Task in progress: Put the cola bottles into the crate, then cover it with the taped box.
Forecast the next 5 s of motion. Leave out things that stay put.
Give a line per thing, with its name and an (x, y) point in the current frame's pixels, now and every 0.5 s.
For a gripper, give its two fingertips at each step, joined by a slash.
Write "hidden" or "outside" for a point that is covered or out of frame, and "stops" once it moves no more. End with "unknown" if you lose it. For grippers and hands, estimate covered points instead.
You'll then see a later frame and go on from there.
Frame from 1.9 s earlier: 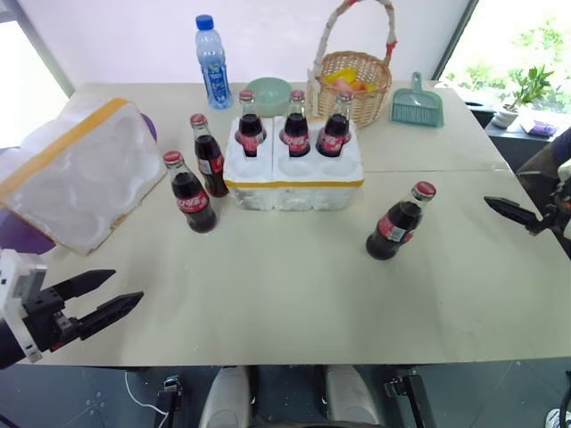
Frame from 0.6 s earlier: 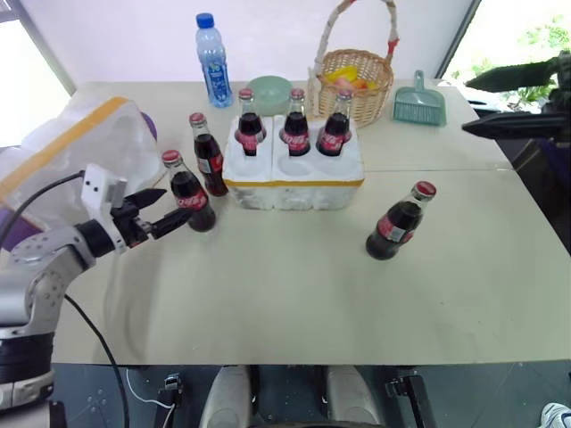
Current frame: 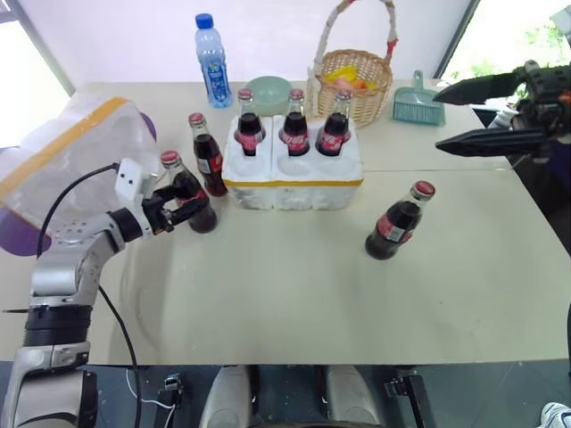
glass cola bottle: (191, 193) (224, 187) (276, 141) (304, 138) (301, 152) (304, 153) (304, 152) (303, 152) stops
glass cola bottle: (210, 156) (218, 153) (216, 153) (218, 152) (213, 152) (218, 152) (216, 150) (208, 145) (201, 141) (236, 114) (244, 108)
white foam box with yellow tape: (75, 171) (82, 166) (80, 165) (83, 162) (78, 165) (83, 162) (83, 161) (82, 160) (80, 160) (79, 160) (74, 163)
left gripper: (185, 185)/(209, 202) (227, 179)/(250, 208) (276, 133)/(297, 157) (301, 134)/(321, 154) (291, 150)/(314, 172) (218, 148)/(248, 164) (198, 141)/(228, 156) (199, 140)/(228, 157) (200, 139)/(227, 158) (240, 117)/(265, 134) (246, 110)/(270, 129)
right gripper: (432, 99)/(434, 145) (432, 100)/(432, 144) (424, 100)/(417, 143) (420, 105)/(408, 146) (419, 114)/(405, 154) (422, 114)/(406, 153) (419, 113)/(404, 152) (421, 114)/(405, 153) (422, 115)/(406, 154) (410, 122)/(401, 166) (407, 126)/(399, 171)

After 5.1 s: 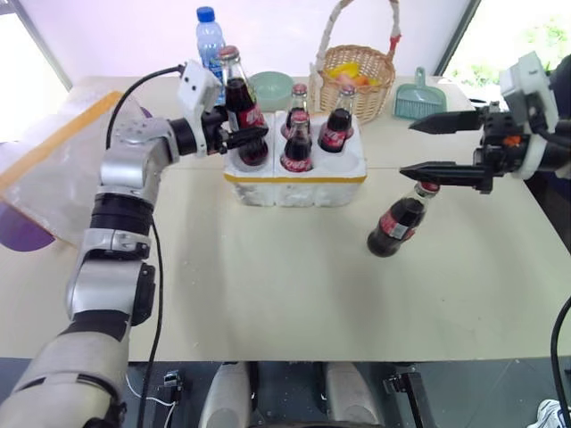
glass cola bottle: (243, 109) (251, 130) (249, 144) (256, 148) (257, 150) (249, 152) (250, 152) (249, 152) (245, 152) (248, 150) (243, 151)
glass cola bottle: (401, 219) (402, 220) (401, 220) (404, 221) (405, 222) (396, 220) (398, 220) (399, 190) (395, 83) (340, 131) (335, 143)
left gripper: (244, 110)/(269, 129) (252, 141)/(272, 159) (221, 94)/(245, 120) (218, 78)/(239, 114) (257, 118)/(273, 161) (280, 152)/(287, 193) (280, 160)/(288, 203) (275, 166)/(284, 207) (249, 174)/(262, 211) (218, 170)/(236, 209) (123, 193)/(145, 230)
right gripper: (408, 127)/(399, 171) (401, 121)/(391, 164) (399, 121)/(389, 163) (453, 140)/(436, 171) (540, 197)/(511, 203) (474, 234)/(438, 251) (416, 222)/(386, 237) (401, 193)/(371, 202) (390, 93)/(358, 110) (355, 135)/(333, 153) (399, 119)/(384, 150)

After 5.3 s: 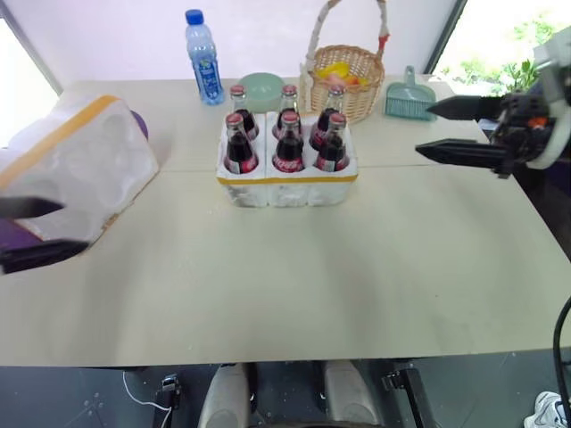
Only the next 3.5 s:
white foam box with yellow tape: (65, 170) (63, 171) (66, 169) (69, 167) (140, 143) (227, 119) (297, 103) (302, 113)
left gripper: (65, 206)/(90, 243) (13, 223)/(39, 256) (13, 218)/(38, 246) (13, 213)/(37, 235) (72, 175)/(91, 190) (146, 124)/(158, 138) (206, 90)/(213, 103) (191, 105)/(196, 130)
right gripper: (426, 109)/(414, 148) (433, 100)/(425, 143) (439, 100)/(431, 147) (445, 101)/(437, 151) (448, 108)/(436, 155) (452, 115)/(436, 159) (453, 122)/(434, 162) (450, 129)/(431, 166)

